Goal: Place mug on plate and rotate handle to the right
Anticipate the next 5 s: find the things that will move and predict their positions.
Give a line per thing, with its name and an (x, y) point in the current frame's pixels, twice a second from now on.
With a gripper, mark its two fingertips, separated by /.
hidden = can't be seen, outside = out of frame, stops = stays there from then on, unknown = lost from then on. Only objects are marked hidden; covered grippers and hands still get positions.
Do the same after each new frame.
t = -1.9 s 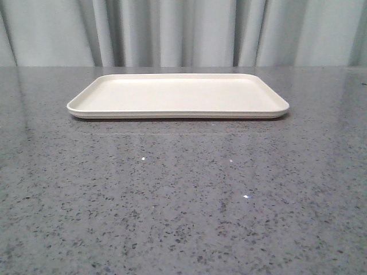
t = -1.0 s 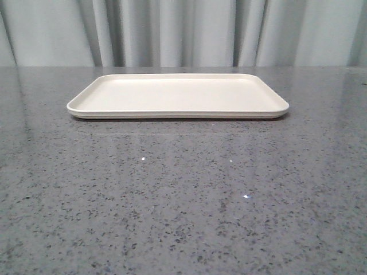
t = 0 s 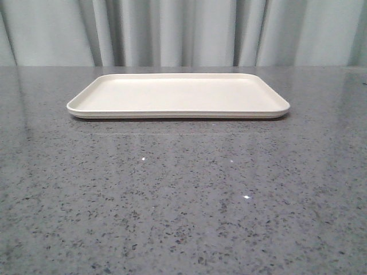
white smiley mug with black handle: hidden hidden hidden hidden hidden hidden hidden hidden hidden (28, 45) (136, 54)

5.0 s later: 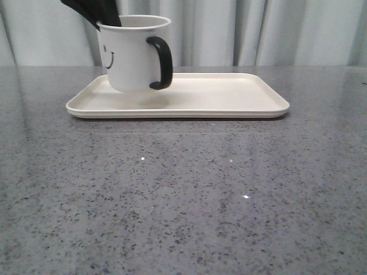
white smiley mug with black handle: (136, 54) (166, 72) (170, 74) stops
left gripper: (107, 36)/(119, 34) (138, 56)/(149, 53) (141, 59)/(155, 57) (124, 26)/(154, 24) outside outside outside outside outside outside outside

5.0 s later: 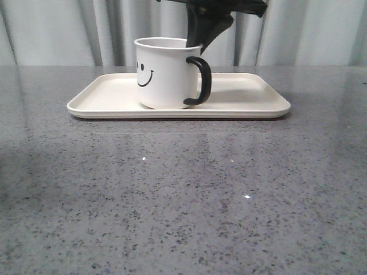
white smiley mug with black handle: (170, 73) (179, 57) (187, 69) (184, 73) (180, 75) stops
right gripper: (190, 55)/(198, 56) (189, 32)/(196, 31) (188, 43)/(194, 40) (184, 47)/(191, 45) outside outside outside outside outside outside outside

